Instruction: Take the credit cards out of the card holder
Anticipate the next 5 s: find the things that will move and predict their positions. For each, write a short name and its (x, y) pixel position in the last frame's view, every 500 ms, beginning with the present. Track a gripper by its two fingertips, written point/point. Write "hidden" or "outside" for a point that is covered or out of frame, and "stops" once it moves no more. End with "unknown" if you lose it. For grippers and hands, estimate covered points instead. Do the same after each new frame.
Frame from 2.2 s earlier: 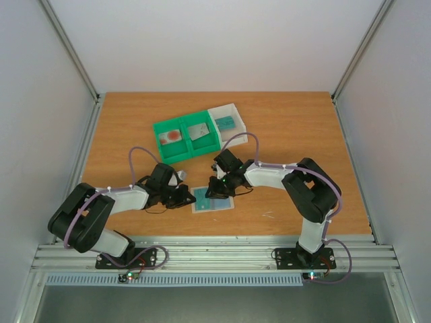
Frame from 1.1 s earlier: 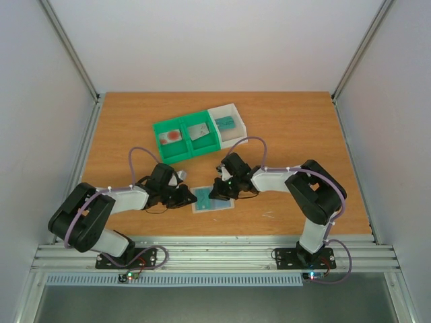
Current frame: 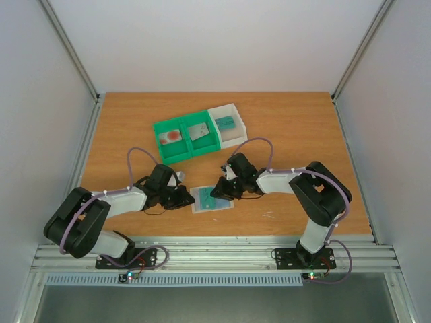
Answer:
teal credit card: (207, 198) (209, 197) (216, 193) (215, 187) (209, 181) (206, 178) (209, 181) (209, 187) (208, 193) stops
robot's left gripper: (192, 201)/(194, 200) (192, 201)/(193, 200) (193, 200)/(194, 199) (192, 193)/(199, 190) (198, 186)/(202, 181) (201, 180)/(202, 179) (203, 181)/(203, 181) (205, 187)/(205, 187) (204, 192)/(204, 192) stops
robot's right gripper: (211, 195)/(214, 196) (213, 194)/(213, 194) (222, 188)/(222, 189) (222, 184)/(222, 184) (214, 177)/(214, 177) (212, 175)/(212, 175) (215, 176)/(217, 177) (218, 175)/(223, 174) (220, 185)/(224, 185) (218, 185)/(221, 185) (219, 185)/(219, 185)

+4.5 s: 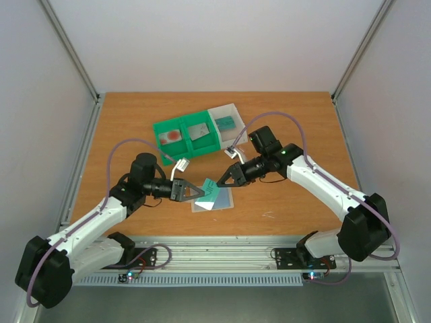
teal credit card: (208, 194) (208, 194) (209, 194) (212, 186) (223, 168) (232, 145) (235, 131) (232, 126) (229, 121) (225, 120) (224, 120)
robot's left gripper: (203, 193)/(203, 193) (204, 194)/(204, 194) (201, 192)/(205, 191) (182, 175)/(198, 176) (173, 178)/(193, 177) (174, 189)/(193, 187) (176, 193)/(193, 191) (179, 195)/(194, 193) stops
robot's right gripper: (218, 185)/(221, 185) (219, 185)/(219, 185) (219, 187)/(219, 187) (220, 183)/(221, 183) (234, 164)/(234, 164) (242, 141)/(242, 141) (241, 124)/(241, 124) (240, 118)/(240, 118) (235, 122)/(236, 122) (231, 118)/(231, 118) (230, 115)/(231, 116)

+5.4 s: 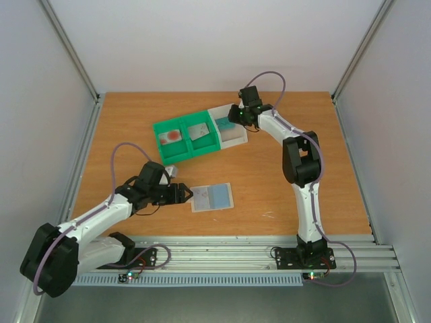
robot's left gripper: (178, 196)/(192, 194) (180, 195)/(193, 192) (188, 194)/(199, 190) (191, 195)/(202, 189) (193, 198)/(203, 191) (194, 197)/(204, 191) (196, 197)/(206, 189) (189, 198)/(201, 191) stops
robot's right gripper: (229, 116)/(235, 118) (233, 121)/(240, 123) (225, 158)/(232, 160) (215, 187)/(220, 187) (223, 196)/(229, 196) (224, 199)/(226, 199) (223, 200)/(225, 200) (216, 195)/(219, 195) (207, 195)/(208, 195) (210, 198)/(210, 198) (210, 198)/(210, 198)

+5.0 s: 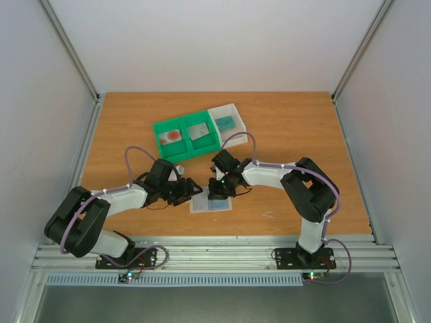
robot's left gripper: (191, 197)/(202, 190) (194, 195)/(203, 187) (192, 194)/(202, 186) (189, 195)/(200, 187) (191, 198)/(202, 190) (192, 198)/(203, 191) (192, 198)/(202, 190) (193, 198)/(203, 190) (198, 196)/(202, 192) stops
robot's right gripper: (210, 198)/(210, 198) (210, 198)/(210, 198) (209, 198)/(210, 198) (209, 198)/(211, 198) (211, 201)/(212, 201) (209, 199)/(211, 199) (210, 200)/(211, 200) (210, 200)/(210, 200) (210, 200)/(210, 200) (213, 190)/(221, 190) (224, 197)/(232, 197)

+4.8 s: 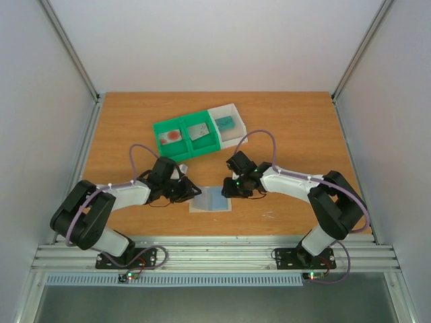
white patterned credit card: (201, 199) (208, 198) (213, 198) (213, 198) (213, 198) (215, 198) (212, 197) (208, 196) (199, 191) (203, 172) (207, 172)
robot's left gripper: (198, 194)/(201, 192) (208, 195)/(213, 192) (212, 194)/(218, 190) (203, 193)/(209, 190) (205, 195)/(210, 192) (208, 194)/(210, 193) (208, 191)/(208, 191) (203, 190)/(203, 190) (196, 185)/(196, 185) (199, 169)/(199, 169) (207, 169)/(207, 169)
robot's right gripper: (222, 193)/(231, 194) (224, 199)/(230, 199) (230, 196)/(236, 196) (223, 194)/(228, 195) (219, 196)/(224, 196) (221, 197)/(224, 197) (222, 196)/(225, 196) (224, 195)/(227, 196) (228, 192)/(232, 192) (226, 165)/(232, 168) (221, 158)/(228, 164)

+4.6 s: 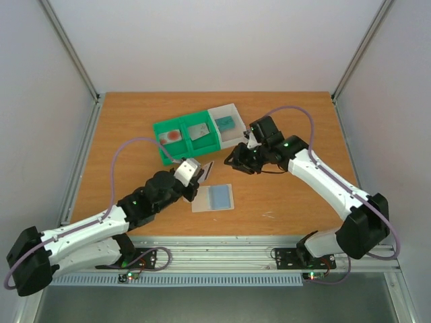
white patterned credit card: (206, 172) (207, 172) (207, 171) (207, 169) (209, 165) (215, 163) (221, 162) (212, 159) (204, 157) (195, 151) (187, 130)
robot's left gripper: (202, 170)/(202, 170) (208, 169)/(208, 169) (210, 169)/(210, 169) (209, 167)/(209, 167) (192, 163)/(203, 171) (183, 162)/(196, 166) (195, 171)/(205, 171) (209, 163)/(209, 163) (203, 165)/(203, 165) (185, 155)/(185, 155) (182, 131)/(182, 131)
robot's right gripper: (226, 162)/(233, 166) (219, 160)/(227, 166) (211, 163)/(218, 168) (210, 166)/(211, 167) (215, 171)/(215, 172) (223, 169)/(223, 169) (230, 172)/(231, 172) (232, 172)/(232, 172) (229, 175)/(235, 175) (235, 173)/(252, 174) (247, 170)/(269, 174)

